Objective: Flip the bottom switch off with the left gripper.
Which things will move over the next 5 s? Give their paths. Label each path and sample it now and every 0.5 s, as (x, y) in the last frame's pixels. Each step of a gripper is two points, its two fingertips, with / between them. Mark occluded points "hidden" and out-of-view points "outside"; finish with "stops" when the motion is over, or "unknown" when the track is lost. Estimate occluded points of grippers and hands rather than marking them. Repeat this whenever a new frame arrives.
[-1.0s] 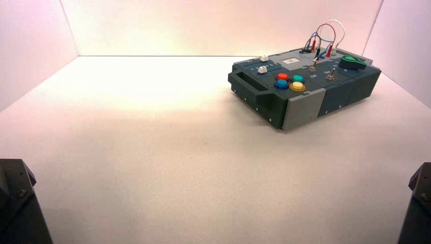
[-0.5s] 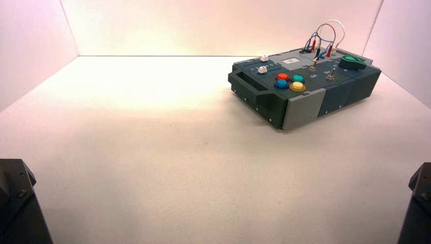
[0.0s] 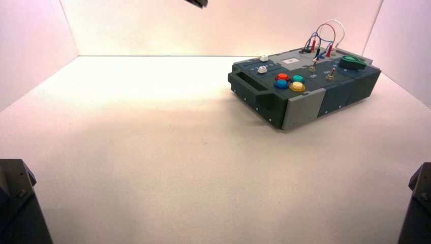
control box with buttons and wires: (303, 86) (303, 86) (303, 86) (297, 87) (290, 89) (282, 90) (264, 92) (246, 95) (241, 95) stops
metal toggle switch: (331, 75) (331, 75) (331, 75) (324, 77) (316, 78) (308, 80) (285, 83) (261, 86) (255, 87) (250, 88) (245, 89)
robot's left gripper: outside (221, 28)/(221, 28) (244, 64)/(245, 64) (253, 75)/(253, 75) (240, 79)/(240, 79) (215, 82)/(215, 82) (182, 80)/(182, 80) (169, 80)/(169, 80) (167, 80)/(168, 80) (166, 79)/(166, 79) (171, 74)/(172, 74)
robot's right gripper: outside outside outside outside outside outside (350, 31)/(351, 31) (320, 62)/(320, 62) (307, 70)/(307, 70) (313, 77)/(314, 77) (318, 83)/(318, 83)

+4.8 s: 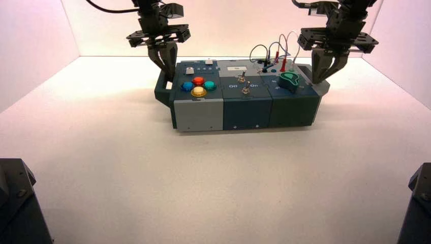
robot's left gripper: (169, 76)/(170, 76) (171, 74)/(172, 74) (161, 62)/(171, 61) (156, 40)/(177, 38) (181, 33)/(207, 30) (238, 40)/(238, 40) (256, 73)/(256, 73) (266, 80)/(266, 80) (258, 84)/(258, 84) (253, 89)/(253, 89) (247, 84)/(247, 84)
robot's right gripper: (317, 80)/(318, 80) (319, 82)/(319, 82) (321, 66)/(321, 66) (315, 66)/(338, 66) (309, 79)/(334, 80) (311, 81)/(330, 82) stops

